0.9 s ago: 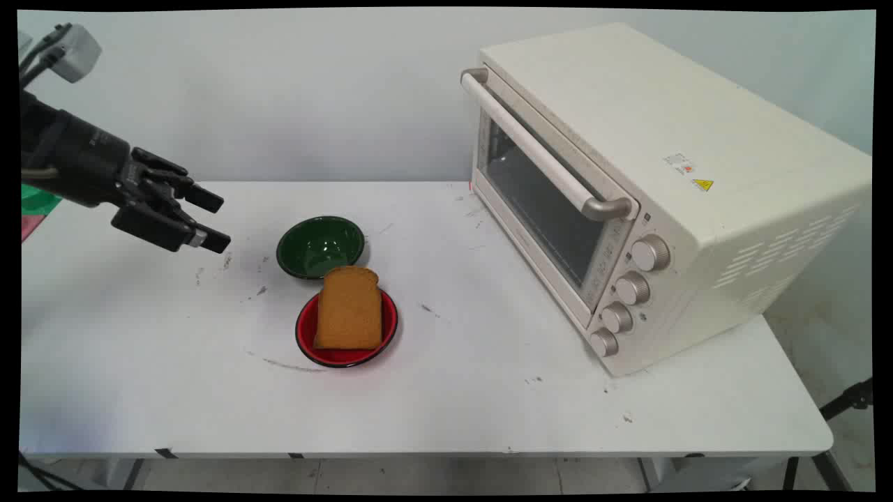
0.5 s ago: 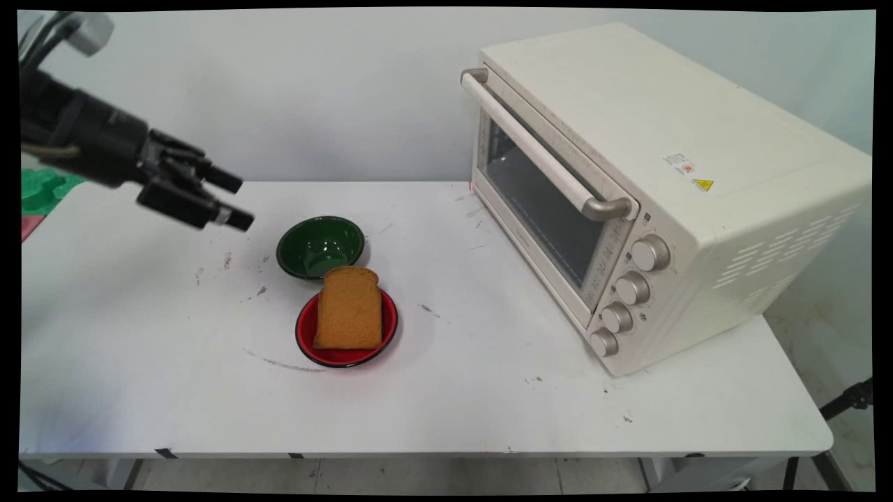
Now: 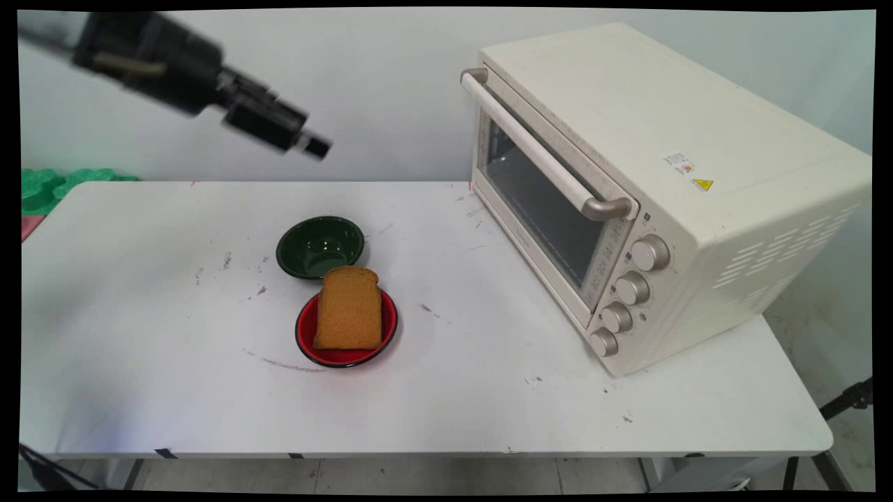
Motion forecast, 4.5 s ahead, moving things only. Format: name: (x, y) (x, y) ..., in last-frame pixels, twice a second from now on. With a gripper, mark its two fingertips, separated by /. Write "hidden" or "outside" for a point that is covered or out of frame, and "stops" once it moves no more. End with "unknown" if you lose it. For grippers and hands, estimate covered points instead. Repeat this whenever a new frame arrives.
toaster oven door with handle: (544, 192) (544, 192) (544, 192) (544, 192) (543, 193) (536, 195) (523, 201) (502, 211) (482, 226) (472, 236)
black robot gripper: (326, 151)/(306, 121) (426, 94)/(410, 78) (487, 101)/(469, 78) (521, 108)/(502, 84) (530, 118)/(512, 96) (516, 137)/(499, 113) (497, 153)/(482, 129) (470, 180)/(454, 158) (441, 206)/(424, 185) (424, 219)/(407, 199)

